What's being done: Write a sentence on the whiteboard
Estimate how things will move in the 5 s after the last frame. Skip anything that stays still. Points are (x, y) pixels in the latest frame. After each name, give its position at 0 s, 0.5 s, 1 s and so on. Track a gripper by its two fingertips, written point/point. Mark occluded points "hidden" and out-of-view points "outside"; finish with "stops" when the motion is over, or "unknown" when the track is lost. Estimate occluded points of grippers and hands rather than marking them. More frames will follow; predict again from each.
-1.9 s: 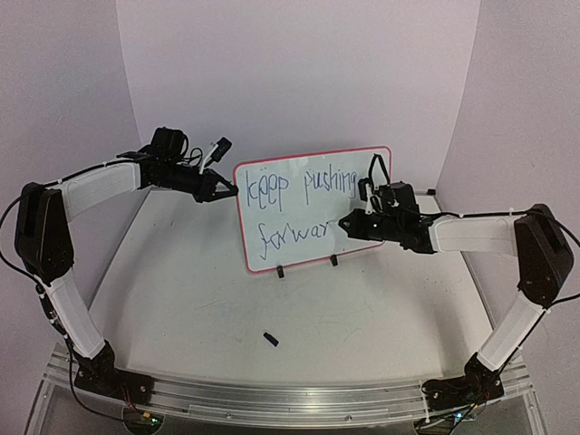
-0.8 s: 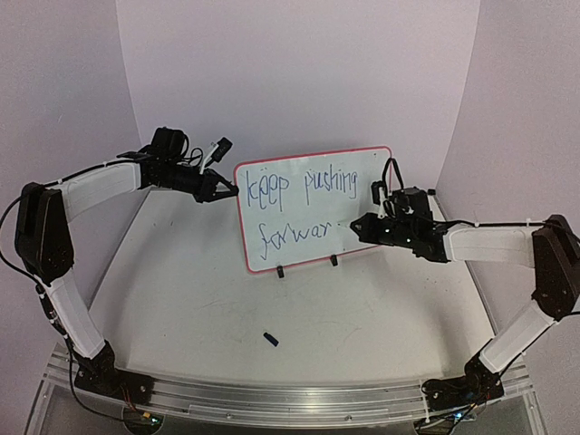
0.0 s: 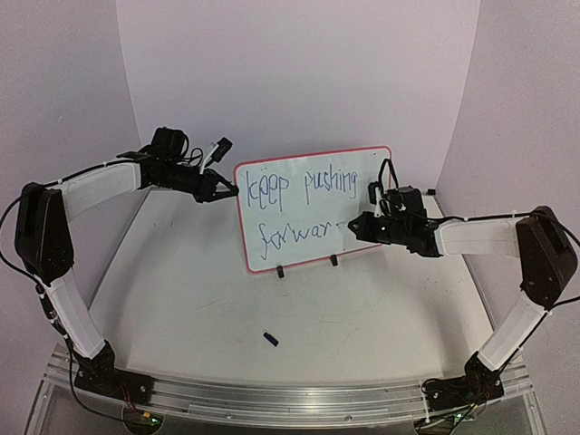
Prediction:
white marker pen: (352, 226) (347, 233) (351, 230) (353, 211) (353, 223) (353, 228) (355, 231) (360, 230) (361, 231) (359, 232) (364, 226)
right gripper: (348, 227)/(349, 223) (343, 235)/(344, 231) (347, 232)/(348, 227) (349, 213)/(350, 208) (349, 225)/(350, 220) (348, 230)/(349, 225) (351, 232)/(352, 228) (356, 231)/(357, 227) (357, 233)/(358, 228) (356, 234)/(357, 229) (360, 228)/(361, 223)

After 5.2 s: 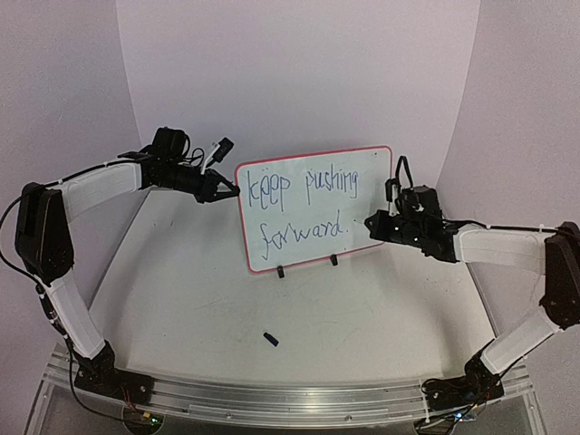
white marker pen: (369, 222) (382, 216) (387, 214) (386, 225) (382, 244) (378, 264) (374, 275) (375, 276) stops
left gripper: (239, 193)/(238, 188) (240, 203)/(240, 198) (240, 207)/(240, 201) (245, 234)/(246, 227) (257, 279)/(260, 271) (268, 324)/(273, 316) (273, 342)/(278, 334) (271, 340)/(282, 335) (268, 337)/(283, 336) (271, 340)/(281, 338) (274, 343)/(280, 340)
right gripper: (364, 224)/(365, 219) (378, 217)/(379, 212) (382, 215)/(383, 210) (382, 226)/(383, 221) (377, 246)/(378, 241) (372, 266)/(373, 262) (368, 277)/(369, 272) (369, 278)/(370, 273) stops

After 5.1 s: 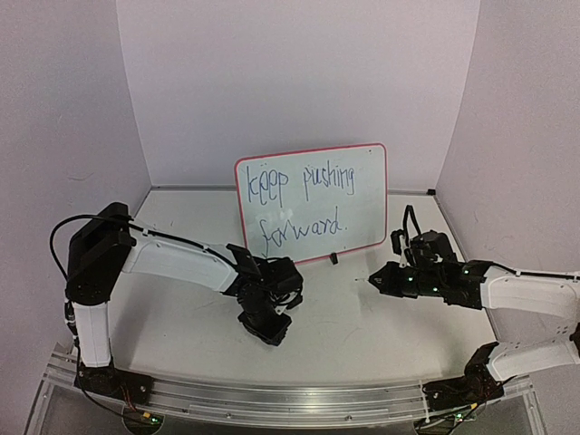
white marker pen: (374, 280) (369, 284) (354, 299) (343, 316) (337, 323) (333, 327) (329, 332) (328, 335) (327, 337) (325, 339) (323, 342)
dark blue marker cap: (277, 338) (279, 341) (287, 338) (301, 339) (306, 342) (307, 346) (305, 351) stops
left gripper: (275, 343)/(279, 341) (275, 347)/(280, 344) (282, 346)/(286, 341) (295, 348)/(298, 342) (300, 351)/(302, 345) (301, 355)/(303, 349) (299, 360)/(302, 354) stops
right gripper: (368, 282)/(369, 277) (363, 285)/(364, 281) (354, 299)/(354, 295) (344, 315)/(343, 310) (339, 322)/(337, 318) (336, 325)/(334, 321) (332, 330)/(330, 326) (331, 333)/(329, 329) (330, 335)/(328, 331) (327, 338)/(324, 334) (321, 342)/(318, 338)

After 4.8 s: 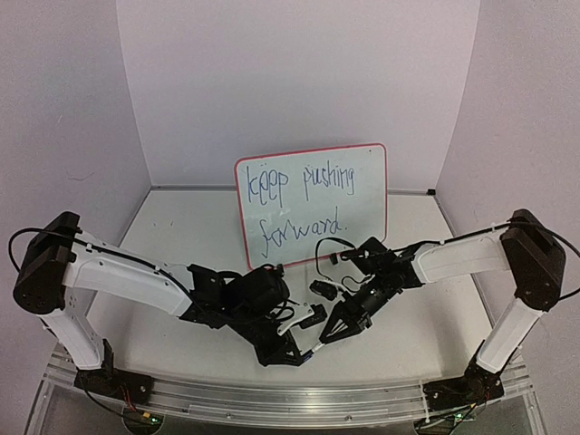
white marker pen: (324, 343) (322, 340) (321, 334) (324, 323) (324, 320) (324, 320) (323, 322) (323, 324) (316, 323) (289, 317) (265, 313)
dark blue marker cap: (306, 356) (305, 353) (304, 346) (307, 334) (308, 331) (308, 331) (307, 334) (306, 336) (300, 336) (267, 334) (249, 328)
left gripper: (299, 365)/(303, 359) (299, 358)/(304, 352) (296, 350)/(302, 342) (295, 344)/(298, 337) (302, 345)/(304, 338) (303, 347)/(306, 340) (303, 349)/(306, 342) (302, 351)/(305, 344) (296, 350)/(299, 344) (265, 346)/(268, 340) (246, 336)/(249, 328)
right gripper: (322, 343)/(319, 339) (320, 341)/(318, 336) (321, 334)/(319, 329) (325, 322)/(322, 318) (326, 319)/(323, 314) (325, 320)/(322, 315) (324, 322)/(321, 317) (322, 324)/(319, 319) (323, 318)/(321, 314) (345, 276)/(346, 268) (376, 252)/(388, 232)

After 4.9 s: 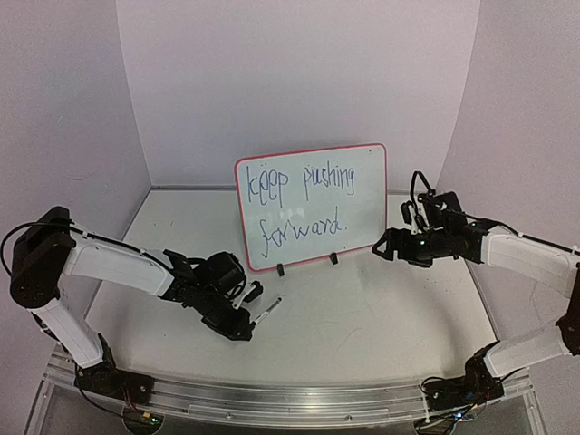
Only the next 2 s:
left gripper: (247, 340)/(251, 334) (239, 314)/(237, 295) (186, 263)/(177, 245) (148, 230)/(141, 211) (142, 249)/(136, 228)
right gripper: (373, 252)/(386, 232) (394, 251)/(404, 231) (425, 247)/(434, 225) (447, 238)/(455, 214) (452, 258)/(459, 234)

